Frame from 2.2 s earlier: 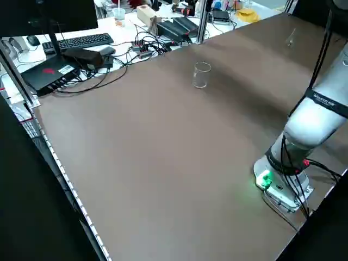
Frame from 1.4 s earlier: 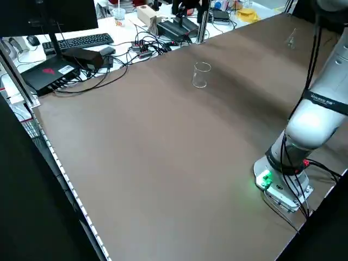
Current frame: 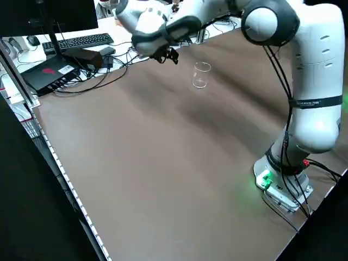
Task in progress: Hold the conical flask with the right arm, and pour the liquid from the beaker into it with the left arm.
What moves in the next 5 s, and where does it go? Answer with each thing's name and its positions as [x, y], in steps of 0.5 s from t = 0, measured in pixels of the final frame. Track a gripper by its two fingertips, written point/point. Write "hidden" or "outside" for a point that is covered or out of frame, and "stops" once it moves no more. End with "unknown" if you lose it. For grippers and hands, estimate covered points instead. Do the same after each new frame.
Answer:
robot's left gripper: [177, 62]/[162, 61] [181, 72]/[168, 65] [192, 77]/[180, 71] [199, 80]/[189, 73] [201, 87]/[190, 81] [205, 85]/[194, 79] [203, 82]/[192, 75] [201, 78]/[190, 72] [196, 73]/[184, 66] [195, 76]/[183, 71] [204, 79]/[193, 73]
robot's right gripper: outside outside [307, 7]/[318, 6] [306, 18]/[319, 18] [301, 23]/[313, 25] [298, 26]/[310, 29] [297, 27]/[307, 31] [295, 30]/[303, 33] [295, 32]/[300, 34] [293, 32]/[298, 34] [291, 30]/[295, 32]

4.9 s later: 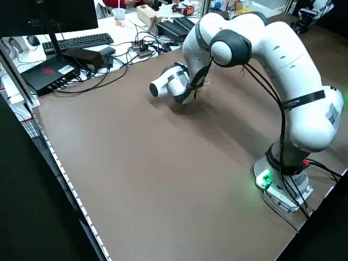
clear glass beaker: [205, 72] [205, 72] [205, 72] hidden hidden hidden hidden hidden hidden [235, 44] [244, 44]
robot's left gripper: [202, 80]/[191, 75] [207, 78]/[196, 72] [208, 75]/[197, 69] [211, 74]/[200, 67] [211, 74]/[200, 68] [211, 74]/[200, 67] [208, 64]/[197, 57] [214, 51]/[203, 45] [227, 47]/[217, 41] [240, 48]/[231, 43] [253, 46]/[242, 43]
robot's right gripper: [291, 31]/[296, 33] [288, 29]/[293, 31] [280, 30]/[284, 32] [273, 33]/[278, 35] [265, 35]/[269, 37] [257, 38]/[261, 40] [254, 40]/[258, 42] [253, 42]/[256, 44] [252, 44]/[256, 46] [252, 46]/[255, 49] [251, 48]/[255, 51]

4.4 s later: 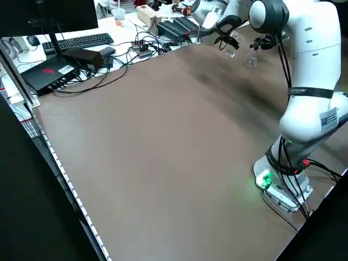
clear glass beaker: [233, 45] [242, 44] [251, 44] [257, 44] [258, 45] [259, 46] stops
robot's left gripper: [237, 48]/[228, 42] [251, 46]/[241, 43] [257, 46]/[246, 44] [264, 43]/[252, 42] [265, 43]/[252, 44] [265, 44]/[252, 46] [264, 44]/[250, 47] [264, 45]/[250, 47] [266, 45]/[251, 49] stops

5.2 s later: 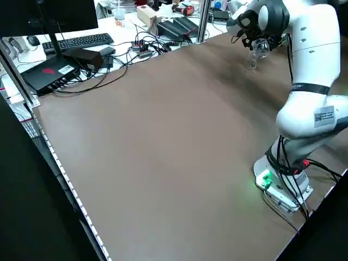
clear glass beaker: [260, 48] [262, 47] [263, 46] [264, 46] [265, 45] [266, 45] stops
robot's left gripper: [268, 43]/[253, 49] [270, 41]/[255, 48] [270, 40]/[256, 49] [270, 39]/[257, 49] [271, 37]/[258, 48] [271, 37]/[258, 48] [272, 37]/[259, 48] [272, 37]/[259, 48] [271, 35]/[258, 47] stops

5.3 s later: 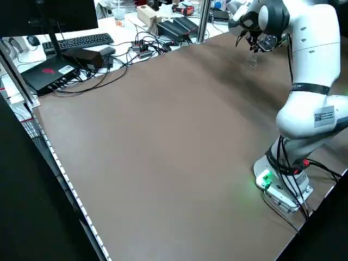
clear glass beaker: [266, 42] [266, 42] [262, 40] [252, 38] [235, 45] [212, 60] [200, 69] [197, 73] [194, 77] stops
clear conical flask: [251, 59] [251, 59] [251, 59] [251, 59] hidden hidden hidden hidden [291, 38] stops
robot's left gripper: [271, 33]/[259, 45] [271, 33]/[259, 45] [271, 33]/[257, 44] [262, 31]/[249, 40] [240, 34]/[229, 39] [213, 53]/[204, 52] [203, 68]/[194, 62] [199, 74]/[191, 67] [199, 79]/[191, 71] [197, 82]/[189, 74] [194, 87]/[185, 79]
robot's right gripper: [251, 49]/[255, 51] [251, 49]/[255, 51] [251, 49]/[255, 51] [251, 49]/[255, 51] [251, 48]/[255, 51] [252, 44]/[255, 46] [258, 36]/[260, 39] [277, 32]/[280, 35] [292, 28]/[296, 31] [293, 30]/[297, 32] [293, 29]/[300, 34]

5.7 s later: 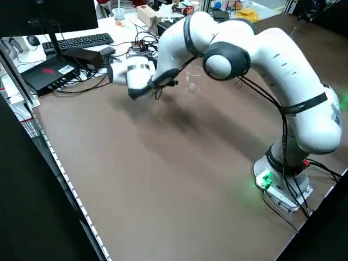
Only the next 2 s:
robot's left gripper: [177, 82]/[167, 76] [183, 53]/[169, 54] [200, 29]/[182, 35] [207, 25]/[191, 29] [210, 19]/[194, 22]
robot's right gripper: [299, 19]/[308, 21] [298, 6]/[307, 5] [296, 1]/outside outside outside

